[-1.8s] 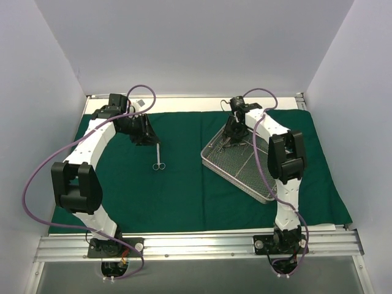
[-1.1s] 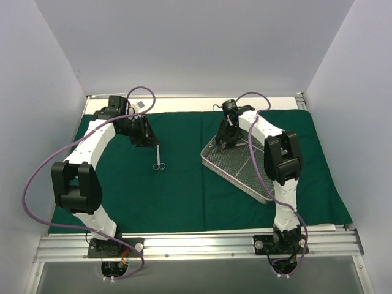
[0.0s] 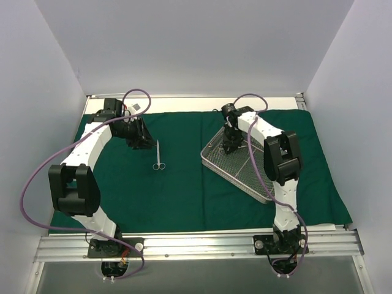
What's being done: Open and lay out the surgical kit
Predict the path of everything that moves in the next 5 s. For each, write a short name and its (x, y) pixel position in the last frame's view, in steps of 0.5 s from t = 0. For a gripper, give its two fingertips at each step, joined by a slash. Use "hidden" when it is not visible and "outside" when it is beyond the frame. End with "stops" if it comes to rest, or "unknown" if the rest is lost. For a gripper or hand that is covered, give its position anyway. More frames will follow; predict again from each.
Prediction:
small steel surgical scissors: (233, 147) (233, 149) (236, 151) (237, 144) (224, 153) (201, 176) (188, 191) (182, 194) (180, 189) (180, 171) (182, 154)
left gripper: (156, 145)/(151, 148) (161, 139)/(156, 143) (180, 144)/(175, 148) (186, 135)/(181, 138) (190, 136)/(185, 138) (192, 158)/(186, 160) (189, 187)/(183, 188) (191, 192)/(186, 193) (192, 185)/(188, 186) (190, 163)/(186, 166) (189, 143)/(185, 147)
right gripper: (225, 152)/(228, 154) (228, 146)/(231, 147) (233, 151)/(236, 153) (237, 144)/(240, 146) (227, 152)/(229, 154) (208, 174)/(210, 176) (198, 187)/(200, 189) (193, 188)/(196, 190) (190, 180)/(194, 182) (183, 171)/(186, 175) (177, 164)/(180, 168)

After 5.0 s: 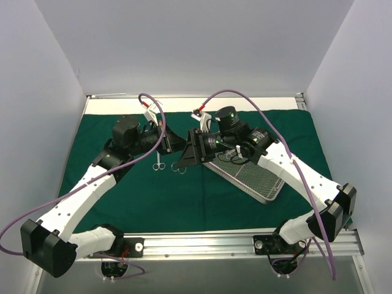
small steel surgical scissors: (182, 154) (182, 153) (183, 148) (182, 146) (180, 146) (177, 150) (173, 153) (170, 155) stops
left gripper: (189, 143)/(185, 148) (190, 141)/(187, 145) (190, 137)/(187, 141) (189, 134)/(186, 137) (167, 132)/(163, 136) (149, 144)/(144, 148) (147, 154)/(142, 158) (149, 156)/(143, 159) stops
right gripper: (176, 164)/(180, 168) (178, 160)/(181, 164) (179, 156)/(181, 159) (178, 154)/(180, 157) (176, 154)/(178, 157) (174, 157)/(177, 159) (172, 160)/(175, 161) (169, 160)/(172, 162) stops

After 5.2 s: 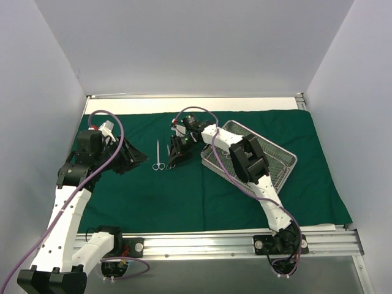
left gripper: (148, 158)/(143, 162) (149, 157)/(143, 160) (149, 156)/(143, 161) (148, 156)/(141, 161) (146, 155)/(138, 160) (147, 156)/(138, 160) (150, 156)/(141, 158) (158, 154)/(149, 157) (168, 152)/(160, 156) (175, 152)/(166, 156) (174, 153)/(166, 157)
right gripper: (168, 163)/(171, 164) (167, 162)/(173, 164) (175, 154)/(183, 155) (197, 148)/(207, 151) (224, 142)/(237, 148) (232, 142)/(242, 148) (235, 145)/(241, 149) (234, 148)/(240, 151) (232, 150)/(241, 154) (227, 154)/(237, 158) (225, 159)/(231, 163)

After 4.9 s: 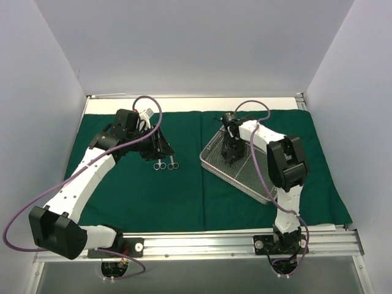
steel surgical scissors: (233, 156) (233, 156) (231, 147) (225, 135) (190, 132) (177, 142) (176, 134) (173, 149) (173, 152) (173, 154) (172, 155)
left gripper: (175, 153)/(166, 157) (173, 153)/(164, 157) (176, 151)/(168, 155) (179, 147)/(172, 152) (166, 149)/(159, 154) (162, 151)/(156, 155) (158, 146)/(152, 150) (147, 150)/(141, 154) (148, 153)/(141, 158) stops
right gripper: (224, 159)/(231, 164) (229, 160)/(232, 162) (228, 151)/(231, 153) (222, 139)/(225, 140) (189, 136)/(191, 138) (176, 145)/(179, 147) (174, 138)/(176, 140) (171, 153)/(175, 154) (171, 155)/(174, 157) (170, 158)/(173, 159) (170, 159)/(173, 160)

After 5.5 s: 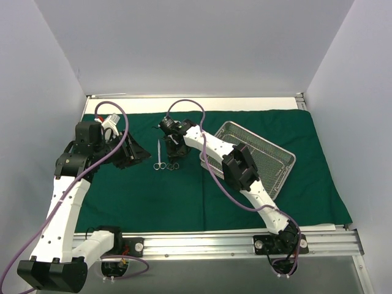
right gripper: (170, 160)/(173, 161) (169, 160)/(174, 160) (169, 157)/(175, 157) stops

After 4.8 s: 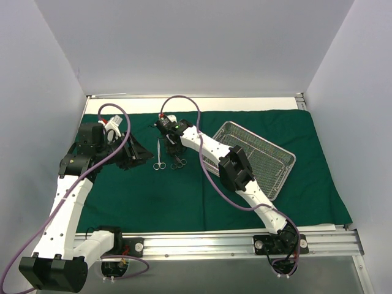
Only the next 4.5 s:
steel surgical scissors: (175, 156) (175, 156) (175, 156) (176, 156) (176, 156) (176, 153) (174, 153) (157, 144) (148, 154) (146, 157)
left gripper: (154, 156)/(146, 161) (154, 156)/(146, 161) (154, 156)/(146, 161) (155, 156)/(147, 161) (155, 156)/(147, 161) (155, 156)/(147, 161) (152, 159)/(145, 164) (144, 167)/(136, 172) (141, 170)/(132, 176) (141, 170)/(132, 177)
right gripper: (169, 155)/(176, 156) (167, 155)/(176, 156) (171, 160)/(178, 160) (175, 160)/(179, 160) (175, 159)/(178, 159) (175, 156)/(178, 156) (169, 156)/(173, 156) (154, 148)/(157, 148) (145, 157)/(149, 158) (143, 160)/(148, 161)

